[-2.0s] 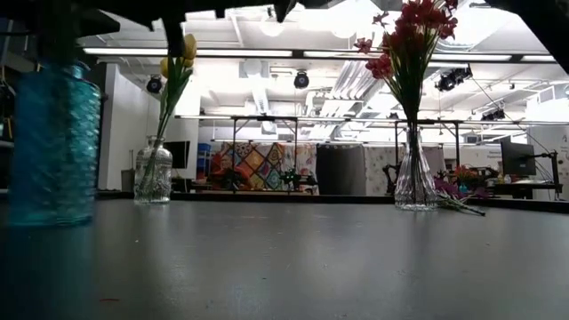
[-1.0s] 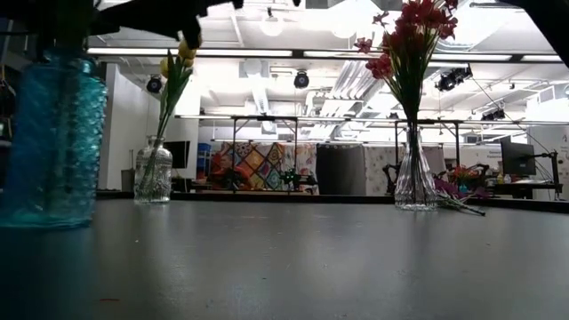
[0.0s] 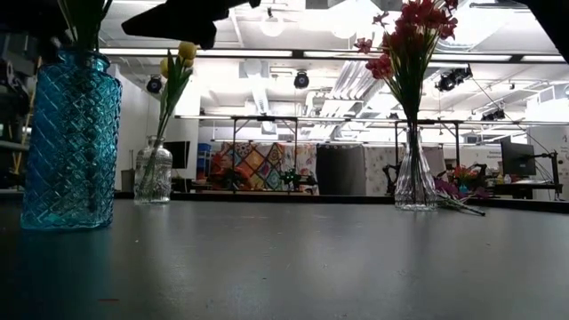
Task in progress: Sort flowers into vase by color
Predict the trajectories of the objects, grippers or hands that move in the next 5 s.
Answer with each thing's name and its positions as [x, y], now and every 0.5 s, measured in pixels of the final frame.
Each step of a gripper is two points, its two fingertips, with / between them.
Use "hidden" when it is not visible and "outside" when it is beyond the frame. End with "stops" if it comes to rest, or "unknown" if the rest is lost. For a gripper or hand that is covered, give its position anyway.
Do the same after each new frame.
blue textured glass vase: [72, 144] [72, 144] [71, 144] [84, 142] [108, 143] [129, 145] [145, 147] [161, 149] stops
bunch of purple flowers with green stems: [85, 44] [85, 44] [85, 44] [108, 41] [135, 42] [152, 45] [168, 50] [184, 54] [188, 55] stops
left gripper: [93, 37]/[52, 37] [82, 49]/[59, 58] [110, 57]/[63, 53] [120, 63]/[74, 53] [124, 68]/[98, 55] [130, 63]/[116, 52] [131, 48]/[131, 43] [133, 34]/[146, 33] [148, 37]/[153, 22] [167, 44]/[157, 11] [182, 51]/[165, 9]
right gripper: [121, 27]/[107, 0] [127, 34]/[112, 4] [132, 39]/[116, 9] [160, 34]/[140, 6] [180, 20]/[161, 2] outside outside outside outside outside outside

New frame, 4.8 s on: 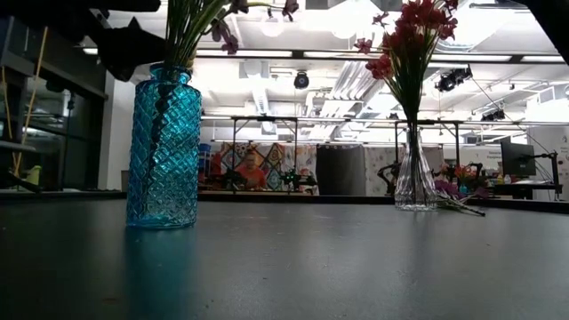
blue textured glass vase: [164, 149] [167, 150] [169, 151] [170, 152] [170, 152] [165, 151] [158, 150] [153, 148] stops
bunch of purple flowers with green stems: [192, 55] [193, 56] [195, 58] [196, 59] [197, 59] [194, 58] [188, 57] [176, 53] stops
left gripper: [178, 49]/[160, 4] [189, 53]/[174, 16] [200, 57]/[187, 28] [205, 60]/[198, 40] [198, 60]/[203, 49] [192, 59]/[202, 52] [187, 57]/[197, 49] [184, 55]/[176, 37] [164, 31]/[156, 16] [111, 9]/[102, 0] [113, 28]/[98, 2]

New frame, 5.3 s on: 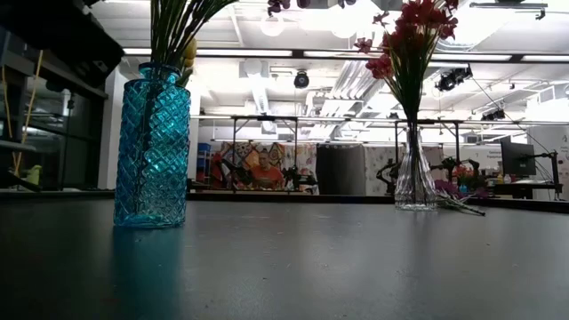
purple flower stem: [457, 196] [457, 196] [457, 196] [457, 196] [457, 196] [457, 196] [457, 196] [457, 196] [458, 191] [462, 176] [451, 136]
left gripper: [116, 44]/[98, 2] [146, 56]/[123, 2] [146, 57]/[124, 3] [145, 58]/[126, 4] stops
right gripper: outside outside [439, 87]/[411, 78] [441, 102]/[411, 93] [448, 129]/[418, 125] [452, 156]/[423, 156] [466, 187]/[435, 186] [468, 201]/[438, 200] [465, 202]/[441, 202] [457, 191]/[447, 191] [446, 153]/[441, 151]

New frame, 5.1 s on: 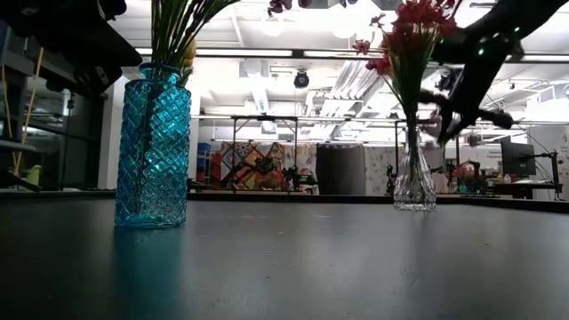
purple flower stem: [448, 127] [449, 78] [448, 38] hidden hidden hidden hidden hidden hidden hidden hidden
left gripper: [142, 60]/[126, 9] [142, 60]/[126, 9] [142, 61]/[126, 9] [142, 62]/[126, 9] [139, 62]/[126, 10] [135, 62]/[124, 9] [124, 61]/[119, 6] [116, 60]/[115, 3] [122, 55]/[117, 1] [149, 47]/[132, 2] [195, 69]/[166, 15]
right gripper: [444, 144]/[439, 142] [444, 94]/[439, 91] [447, 46]/[443, 42] outside outside outside outside outside outside outside outside

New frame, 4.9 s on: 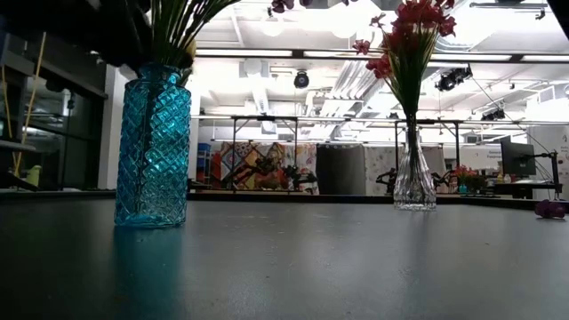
blue textured glass vase: [153, 148] [154, 148] [160, 149] [165, 150] stops
bunch of purple flowers with green stems: [176, 53] [177, 53] [182, 54] [187, 55] [189, 55] [192, 56] [194, 56] [192, 55] stops
left gripper: [190, 64]/[164, 9] [212, 91]/[173, 40] [209, 88]/[171, 51] [206, 86]/[169, 62] [207, 86]/[171, 64] [207, 86]/[173, 66] [204, 85]/[176, 71] [201, 87]/[174, 74] [202, 92]/[169, 72] [199, 90]/[169, 70] [202, 90]/[168, 62]

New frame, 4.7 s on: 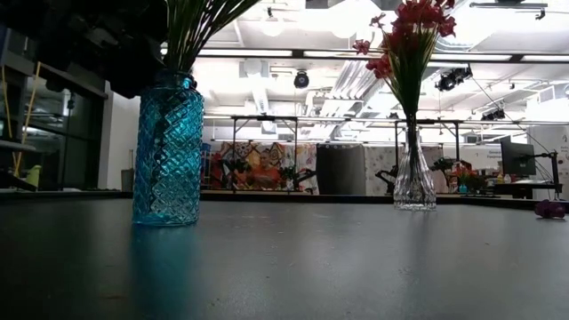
left gripper: [197, 89]/[169, 69] [206, 91]/[168, 56] [213, 92]/[167, 44] [216, 87]/[168, 37] [220, 82]/[170, 34] [214, 80]/[172, 28] [189, 90]/[169, 27] [174, 96]/[168, 27] stops

